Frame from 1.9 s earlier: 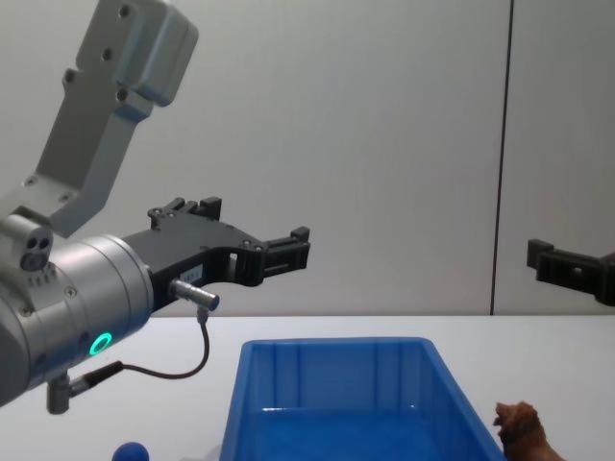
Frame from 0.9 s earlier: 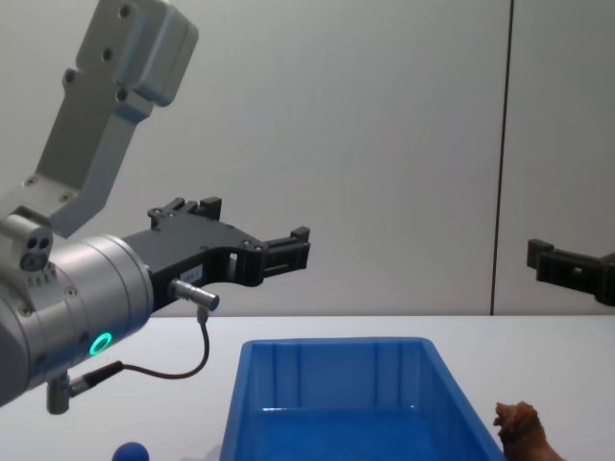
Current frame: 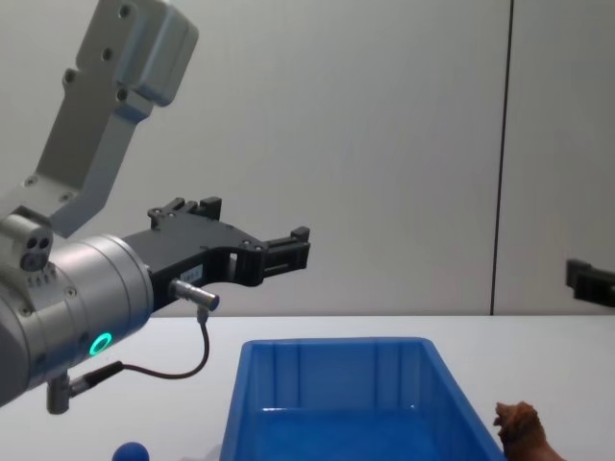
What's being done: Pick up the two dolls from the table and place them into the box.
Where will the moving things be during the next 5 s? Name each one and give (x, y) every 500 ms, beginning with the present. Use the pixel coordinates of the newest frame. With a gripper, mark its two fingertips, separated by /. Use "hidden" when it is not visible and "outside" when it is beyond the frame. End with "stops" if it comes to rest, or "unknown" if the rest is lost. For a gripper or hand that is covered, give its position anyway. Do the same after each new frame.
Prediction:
pink toy pig: hidden hidden hidden hidden hidden (611, 392) (580, 354) (483, 362) (321, 454) (285, 458) (285, 458)
right gripper: (577, 269)/(613, 259) outside outside outside outside outside (545, 343)/(574, 335) (472, 328)/(511, 322) (394, 327)/(460, 318) (411, 341)/(499, 328) (496, 355)/(588, 338)

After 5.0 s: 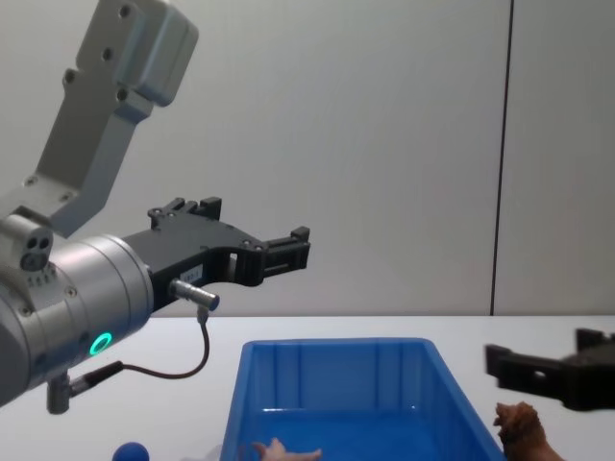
brown toy lion: (533, 449) (533, 449) (533, 449) (533, 449) (543, 434) (518, 350) (452, 313) (361, 421) (342, 449) stops
left gripper: (212, 205)/(301, 234) (212, 205)/(301, 234) (212, 205)/(301, 234) (212, 205)/(301, 234) (212, 205)/(301, 234) (212, 205)/(301, 234) (212, 205)/(301, 234) (212, 205)/(301, 234) (212, 205)/(301, 234) (205, 213)/(293, 243) (162, 257)/(251, 284)
right gripper: (496, 355)/(588, 338) (543, 412)/(613, 393) outside outside (544, 458)/(575, 448) (515, 374)/(544, 366) (447, 323)/(485, 312) (418, 319)/(486, 303) (470, 321)/(558, 306) (514, 321)/(606, 307) (531, 321)/(613, 308)

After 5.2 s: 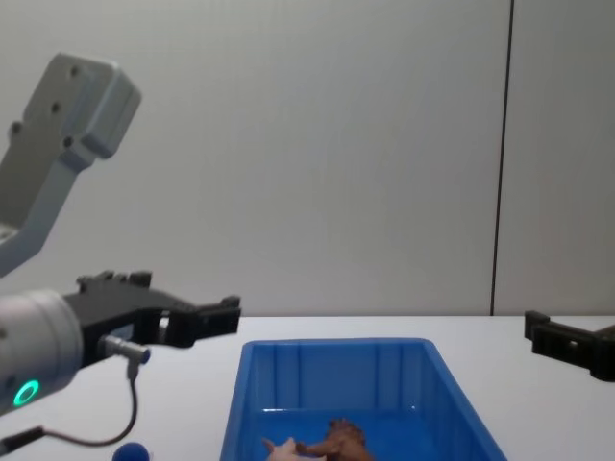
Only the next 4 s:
blue rounded toy: (131, 458) (131, 458) (131, 458) hidden (129, 447) (142, 392) (193, 338) (262, 299) (304, 371)
left gripper: (142, 279)/(232, 303) (108, 343)/(199, 364) (94, 395)/(181, 414) (104, 429)/(169, 444) (119, 427)/(153, 434) (133, 361)/(164, 364) (184, 290)/(217, 296) (253, 227)/(292, 237) (297, 196)/(364, 217)

